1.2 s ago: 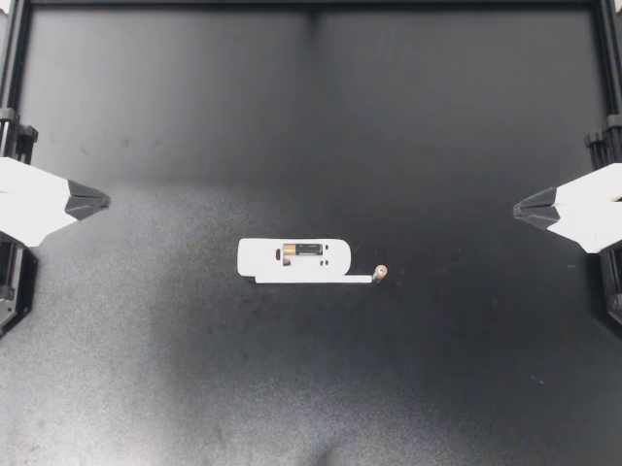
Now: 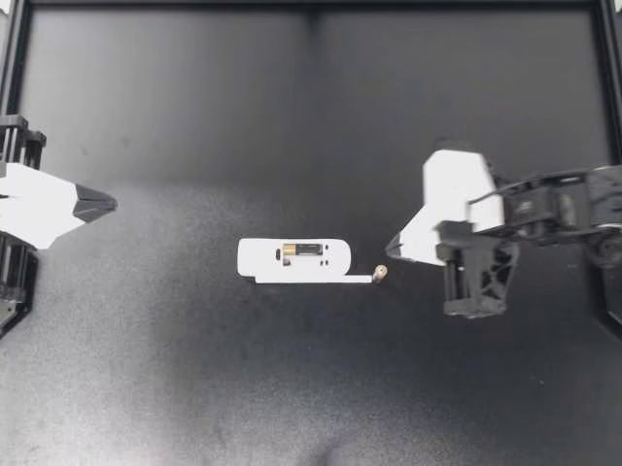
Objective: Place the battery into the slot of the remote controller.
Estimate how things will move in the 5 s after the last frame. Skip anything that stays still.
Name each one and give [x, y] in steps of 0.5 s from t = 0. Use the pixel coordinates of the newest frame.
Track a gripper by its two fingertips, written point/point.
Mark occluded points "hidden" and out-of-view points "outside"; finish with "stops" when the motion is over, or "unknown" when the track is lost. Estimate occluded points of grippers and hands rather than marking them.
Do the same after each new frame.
black and copper battery: [379, 274] [379, 274] [379, 274] [379, 274] [366, 268] [350, 261] [335, 256] [323, 253] [311, 250] [312, 253] [308, 259]
robot's left gripper: [103, 208]/[103, 208] [105, 210]/[105, 210] [105, 211]/[105, 211] [106, 211]/[106, 211] [106, 211]/[106, 211] [164, 224]/[164, 224] [227, 232]/[227, 232] [248, 242]/[248, 243] [249, 248]/[249, 248] stops
robot's right gripper: [402, 244]/[402, 243] [391, 277]/[391, 234] [390, 282]/[390, 241] [388, 283]/[387, 245] [388, 272]/[388, 255] [376, 264]/[376, 248] [353, 237]/[355, 221] [340, 243]/[341, 227] [331, 247]/[333, 231] [330, 250]/[332, 235] [327, 257]/[328, 242]

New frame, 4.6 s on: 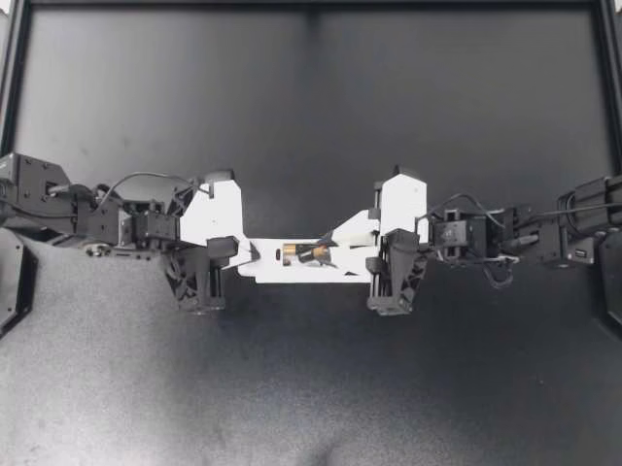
black and copper battery: [313, 253] [306, 260] stops
robot's left gripper: [249, 249]/[249, 249] [249, 249]/[249, 249] [249, 249]/[249, 249] [248, 249]/[248, 249] [248, 249]/[248, 249] [248, 249]/[248, 249] [248, 249]/[248, 249] [248, 249]/[248, 249] [275, 240]/[275, 240] [305, 247]/[305, 247] [308, 250]/[308, 250]
robot's right gripper: [331, 251]/[333, 236] [327, 258]/[329, 243] [321, 271]/[325, 234] [328, 243]/[342, 220] [352, 235]/[356, 234] [337, 243]/[339, 243] [334, 247]/[336, 247] [334, 252]/[336, 251] [356, 237]/[357, 236] [372, 232]/[374, 231] [376, 232]/[377, 230]

